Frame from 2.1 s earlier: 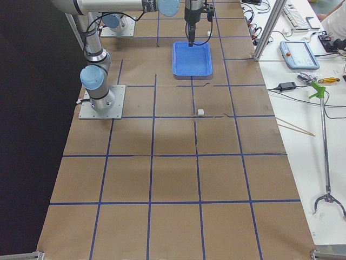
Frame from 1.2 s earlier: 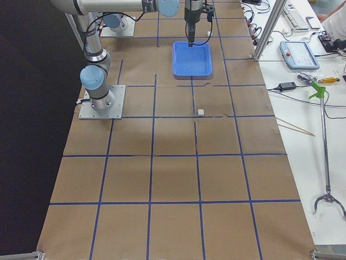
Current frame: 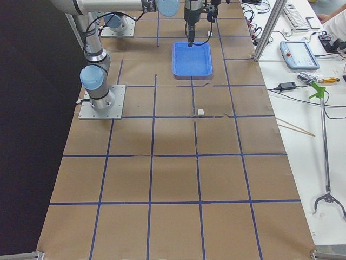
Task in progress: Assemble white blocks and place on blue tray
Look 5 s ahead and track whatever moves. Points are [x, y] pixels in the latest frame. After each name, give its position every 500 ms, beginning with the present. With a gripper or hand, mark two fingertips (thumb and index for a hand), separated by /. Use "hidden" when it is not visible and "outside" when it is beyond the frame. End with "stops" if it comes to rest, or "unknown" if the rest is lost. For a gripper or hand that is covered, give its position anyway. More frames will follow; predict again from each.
robot's left gripper: [211, 15]/[212, 22] [209, 26]/[210, 33] [208, 31]/[209, 36] [209, 32]/[209, 34] [209, 31]/[210, 34] [199, 42]/[199, 45] [192, 49]/[188, 51] [193, 53]/[189, 54] [191, 55]/[187, 56] [192, 55]/[185, 57] [198, 42]/[187, 46]
robot's right gripper: [191, 36]/[190, 47] [191, 36]/[190, 47] [191, 36]/[190, 47] [191, 36]/[190, 47] [191, 36]/[190, 47] [191, 36]/[191, 47] [192, 43]/[196, 54] [193, 64]/[203, 76] [197, 85]/[214, 90] [194, 94]/[211, 94] [191, 103]/[206, 103]

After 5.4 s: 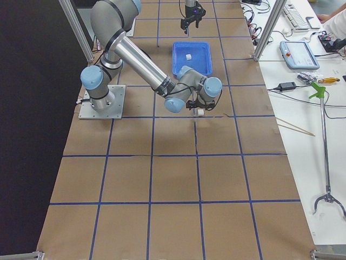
white block: [201, 113] [201, 113] [201, 113] [203, 112] [207, 111] [207, 86] [204, 62] [199, 61] [193, 59] [191, 59] [189, 58]
human hand: outside outside outside outside [310, 18]/[304, 17] [310, 17]/[305, 16] [316, 18]/[312, 18] [315, 22]/[313, 23] [313, 26]/[315, 28] [309, 19]/[309, 22] [304, 9]/[301, 10]
robot's left gripper: [197, 29]/[187, 34] [190, 9]/[184, 16] outside/[181, 2] outside outside outside stops
robot's right gripper: [190, 108]/[205, 109] [191, 112]/[205, 112] [192, 114]/[206, 114] [196, 114]/[204, 114] [204, 113]/[209, 112] [206, 90]/[212, 89] [201, 62]/[206, 62] [195, 55]/[200, 55] [190, 60]/[195, 60] [188, 61]/[193, 61] [187, 61]/[191, 61]

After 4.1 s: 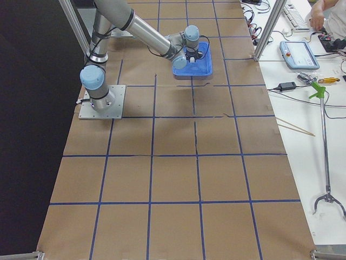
human hand: [313, 27]/[315, 30] [308, 16]/[307, 18] [305, 9]/[301, 10] stops
robot's right gripper: [190, 61]/[195, 61] [188, 61]/[192, 61] [186, 61]/[191, 61] [186, 61]/[191, 61] [186, 61]/[191, 61] [186, 61]/[191, 61] [186, 61]/[191, 61] [186, 61]/[191, 61] [185, 61]/[192, 61] [186, 59]/[199, 60] [190, 59]/[202, 64]

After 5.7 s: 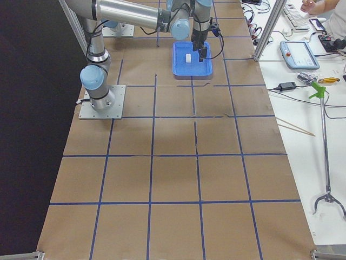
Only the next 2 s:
robot's right gripper: [195, 52]/[201, 62] [195, 40]/[198, 51] [191, 32]/[192, 43] [186, 30]/[185, 40] [186, 33]/[185, 43]

